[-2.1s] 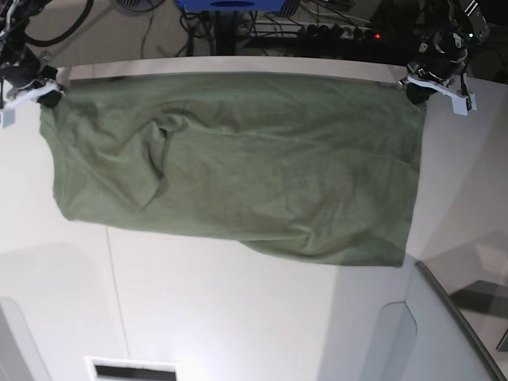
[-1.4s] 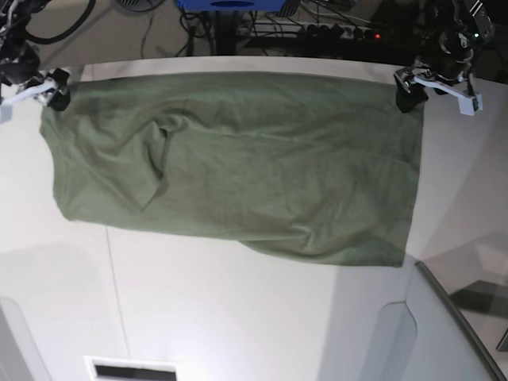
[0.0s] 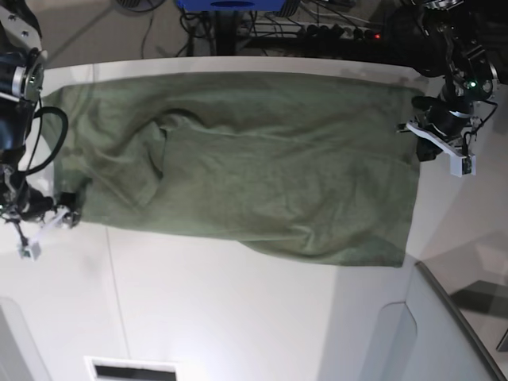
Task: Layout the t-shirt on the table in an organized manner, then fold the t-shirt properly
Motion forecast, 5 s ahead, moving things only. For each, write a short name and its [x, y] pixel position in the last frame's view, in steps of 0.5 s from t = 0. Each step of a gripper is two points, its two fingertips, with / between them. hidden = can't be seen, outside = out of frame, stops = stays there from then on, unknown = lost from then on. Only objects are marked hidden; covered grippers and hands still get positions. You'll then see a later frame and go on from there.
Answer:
green t-shirt: [242, 163] [242, 163] [242, 163] [242, 163] [242, 163] [249, 162] [261, 162] [265, 162] stops
robot's left gripper: [422, 157]/[422, 158] [420, 158]/[420, 158] [268, 163]/[267, 163] [134, 127]/[134, 126] [148, 117]/[148, 117] [149, 119]/[149, 119] [150, 120]/[149, 120] [149, 138]/[148, 138] [161, 135]/[161, 135] [210, 155]/[209, 155] [346, 139]/[345, 138]
robot's right gripper: [78, 225]/[48, 221] [73, 217]/[68, 216] [72, 217]/[70, 217] [72, 218]/[69, 218] [68, 216]/[65, 216] [77, 192]/[74, 192] [110, 142]/[108, 143] [110, 144]/[107, 145] [104, 133]/[101, 134] [117, 105]/[114, 106] [117, 152]/[85, 159]

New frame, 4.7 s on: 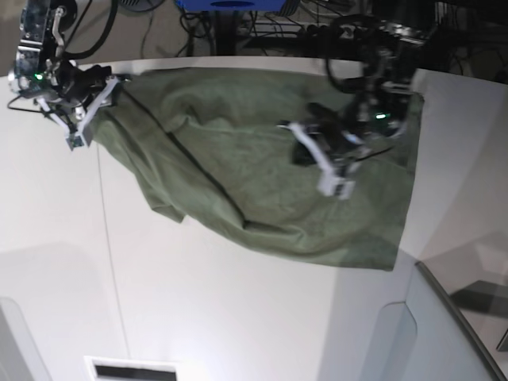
robot's left gripper: [295, 160]/[294, 160] [340, 138]/[339, 138] [336, 138]/[335, 138] [336, 137]/[336, 137] [336, 134]/[336, 134] [336, 133]/[336, 133] [337, 132]/[336, 131] [338, 132]/[337, 132] [338, 134]/[337, 134] [342, 136]/[342, 136] [342, 138]/[342, 138]
robot's right gripper: [120, 106]/[102, 110] [130, 197]/[102, 200] [148, 195]/[126, 196] [132, 207]/[128, 208] [159, 205]/[144, 205] [154, 205]/[153, 205] [128, 242]/[128, 242] [155, 263]/[154, 263] [194, 178]/[183, 181] [111, 203]/[83, 203] [123, 201]/[99, 198]

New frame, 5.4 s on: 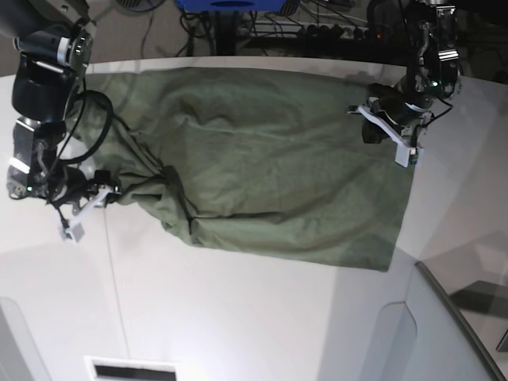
green t-shirt: [257, 159] [256, 159] [250, 160] [250, 160] [250, 159] [247, 154] [243, 149] [243, 149] [243, 149] [243, 149] [243, 154]
robot's left gripper: [366, 140]/[366, 140] [397, 174]/[397, 174] [424, 196]/[407, 204] [420, 204]/[398, 217] [406, 200]/[406, 201] [409, 177]/[408, 177] [425, 149]/[401, 150] [443, 197]/[416, 207] [415, 199]/[389, 208] [402, 201]/[401, 201] [410, 233]/[409, 233]
robot's right gripper: [121, 197]/[106, 196] [111, 194]/[110, 194] [91, 215]/[89, 215] [98, 211]/[96, 211] [97, 211]/[96, 211] [98, 211]/[96, 211] [98, 211]/[96, 211] [98, 211]/[97, 211] [97, 211]/[96, 211] [97, 211]/[96, 211] [88, 230]/[86, 230]

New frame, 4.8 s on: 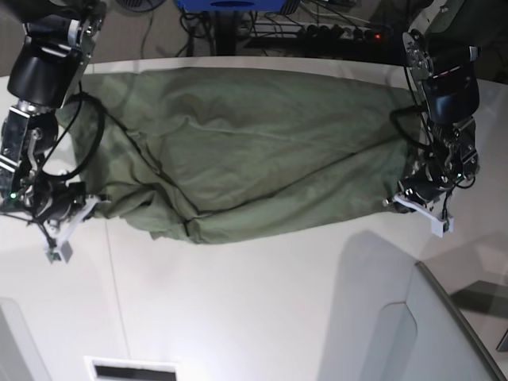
green t-shirt: [243, 149] [242, 160] [242, 171] [239, 177] [237, 176] [237, 174] [229, 160] [228, 157] [228, 154] stops
robot's left gripper: [400, 209]/[400, 210] [428, 280]/[427, 281] [432, 284]/[432, 284] [431, 283]/[430, 283] [430, 276]/[429, 276] [426, 260]/[425, 260] [431, 229]/[431, 229] [423, 214]/[423, 214] [418, 198]/[417, 198] [416, 189]/[415, 189] [413, 189]/[413, 190]
robot's right gripper: [96, 217]/[95, 217] [83, 254]/[81, 254] [87, 273]/[86, 273] [81, 279]/[79, 279] [77, 283]/[76, 283] [82, 262]/[81, 262] [83, 226]/[82, 226] [78, 213]/[76, 213] [77, 199]/[76, 199] [85, 198]/[66, 201] [142, 227]/[115, 233]

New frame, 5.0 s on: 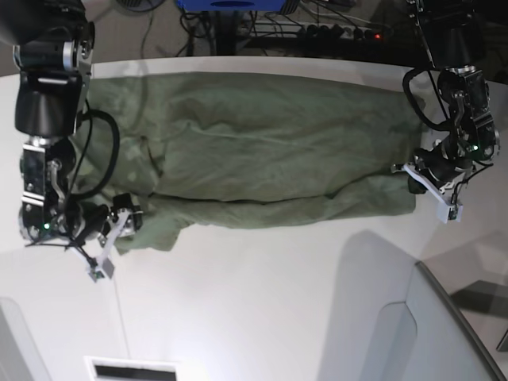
robot's left gripper: [413, 189]/[413, 190] [414, 189]/[413, 189] [414, 189]/[413, 189] [414, 189]/[413, 189] [414, 190]/[413, 190] [421, 226]/[421, 226] [424, 234]/[423, 234] [426, 214]/[425, 214] [412, 195]/[411, 194] [415, 188]/[414, 188] [409, 168]/[408, 167]
robot's right gripper: [142, 227]/[115, 233] [125, 242]/[101, 244] [119, 220]/[100, 221] [110, 222]/[110, 222] [100, 247]/[99, 247] [97, 276]/[96, 276] [90, 282]/[89, 282] [86, 236]/[86, 236] [88, 199]/[87, 199] [84, 195]/[83, 195] [82, 184]/[82, 184]

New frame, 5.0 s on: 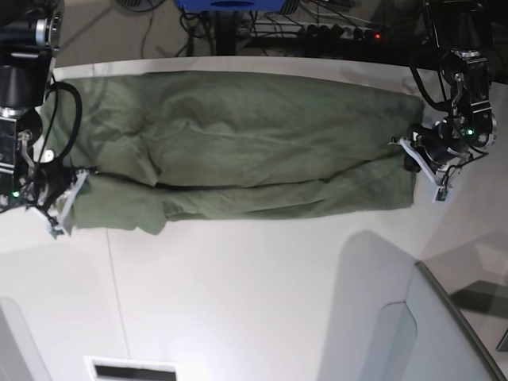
robot's left gripper: [409, 168]/[408, 167] [409, 164]/[408, 164] [466, 202]/[423, 203] [457, 165]/[415, 165] [457, 166]/[415, 166] [457, 167]/[415, 167] [455, 172]/[413, 173] [457, 175]/[415, 176] [439, 174]/[409, 182] [417, 165]/[390, 176] [423, 164]/[402, 174]
robot's right gripper: [82, 184]/[82, 184] [94, 176]/[85, 178] [85, 235]/[63, 238] [98, 221]/[77, 222] [87, 220]/[87, 220] [80, 209]/[79, 209] [79, 165]/[78, 165] [104, 155]/[91, 157] [102, 171]/[76, 177] stops

